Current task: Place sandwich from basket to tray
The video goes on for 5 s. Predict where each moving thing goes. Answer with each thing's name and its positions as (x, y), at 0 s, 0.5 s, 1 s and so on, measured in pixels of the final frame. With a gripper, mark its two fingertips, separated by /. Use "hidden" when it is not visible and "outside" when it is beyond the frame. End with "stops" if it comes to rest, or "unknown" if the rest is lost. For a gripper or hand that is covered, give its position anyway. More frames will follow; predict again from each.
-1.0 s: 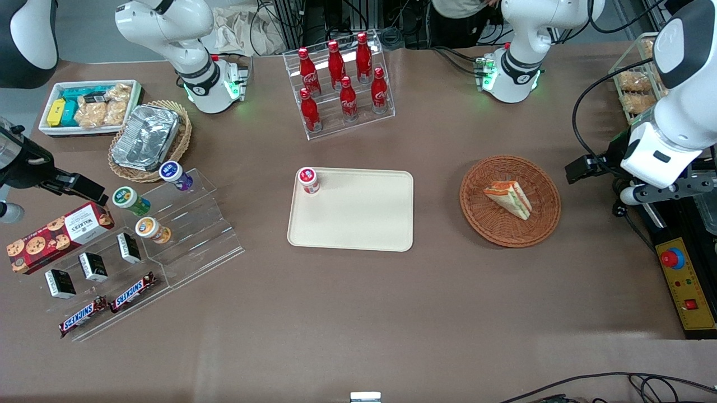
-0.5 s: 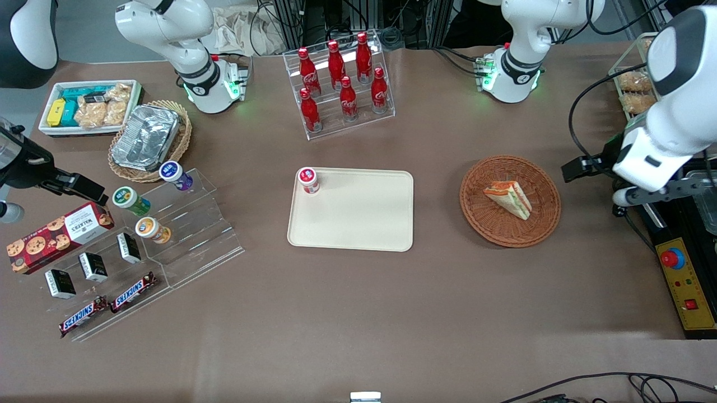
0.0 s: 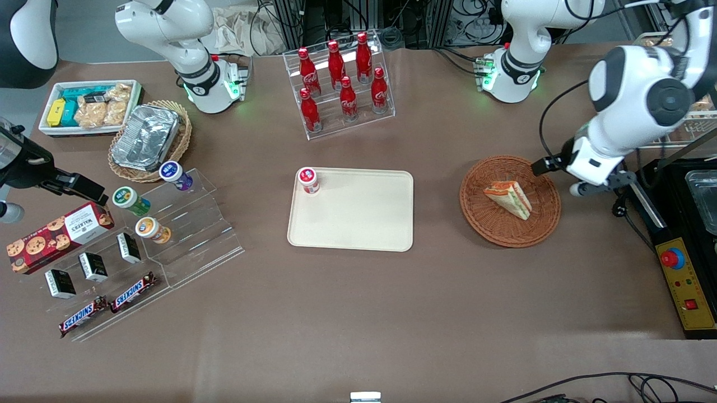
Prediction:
wrapped triangular sandwich: (510, 198) (510, 198) (510, 198) (510, 198) (510, 198) (510, 198) (510, 199) (525, 196) (536, 186) (514, 177) (464, 175)
gripper: (538, 173)/(571, 164) (521, 180)/(544, 160) (510, 195)/(528, 173) (505, 202)/(522, 179) (501, 201)/(514, 184) (503, 198)/(510, 189) (507, 198)/(511, 192) (523, 195)/(526, 191) (540, 179)/(545, 174) (509, 166)/(514, 162) (459, 155)/(465, 153)

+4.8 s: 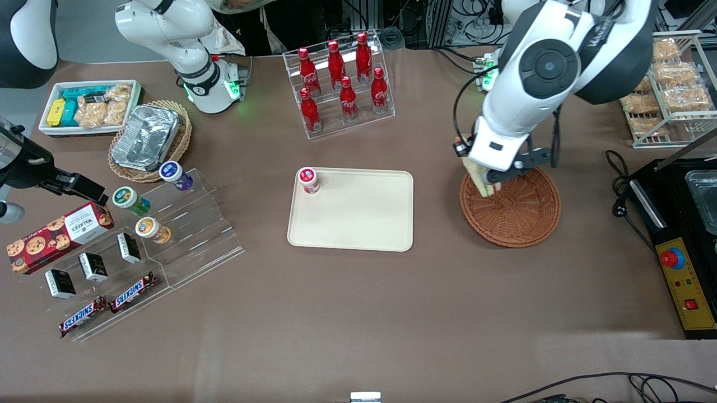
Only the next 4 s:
wrapped triangular sandwich: (481, 170) (435, 183) (390, 195) (394, 206) stops
gripper: (474, 154)/(480, 151) (426, 166)/(432, 165) (384, 176)/(390, 175) (395, 187)/(400, 187) (391, 190)/(402, 192) (395, 198)/(425, 199) (440, 190)/(475, 185) (497, 191)/(533, 180) (561, 178)/(604, 180)

